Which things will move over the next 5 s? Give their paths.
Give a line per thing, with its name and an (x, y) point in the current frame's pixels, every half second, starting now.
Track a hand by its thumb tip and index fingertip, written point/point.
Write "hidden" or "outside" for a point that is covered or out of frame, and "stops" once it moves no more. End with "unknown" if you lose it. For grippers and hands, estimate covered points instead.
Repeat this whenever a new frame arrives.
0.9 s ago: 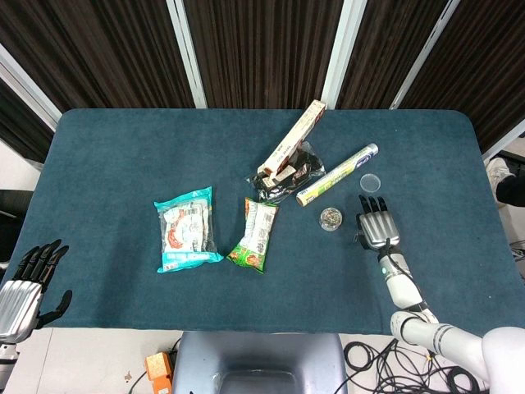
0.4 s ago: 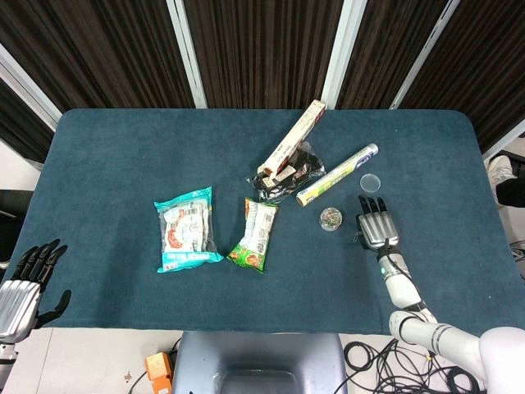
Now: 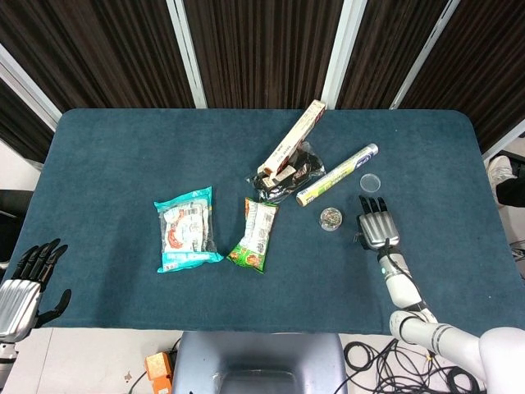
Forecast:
right robot hand: (359, 217)/(360, 196) (362, 217)/(363, 195) (361, 217)/(362, 197) (357, 214)/(359, 192) (336, 205)/(338, 182) (337, 204)/(339, 181) (370, 213)/(373, 192) (381, 224)/(384, 205) (376, 225)/(379, 206) (372, 226)/(374, 207) (369, 227)/(370, 208)

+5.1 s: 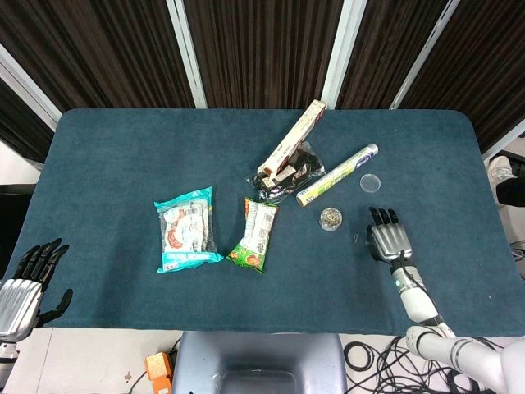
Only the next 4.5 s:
small metal paper clip: (368, 243) (368, 244) (367, 245) (367, 246) (367, 246) (363, 240) (349, 222) (336, 214) (335, 213) hidden
right robot hand: (369, 227)/(370, 208) (368, 227)/(370, 209) (367, 227)/(369, 209) (367, 228)/(369, 209) (367, 228)/(367, 208) (365, 221)/(366, 199) (351, 203)/(353, 181) (338, 197)/(342, 176) (360, 214)/(363, 190) (412, 254)/(417, 217)

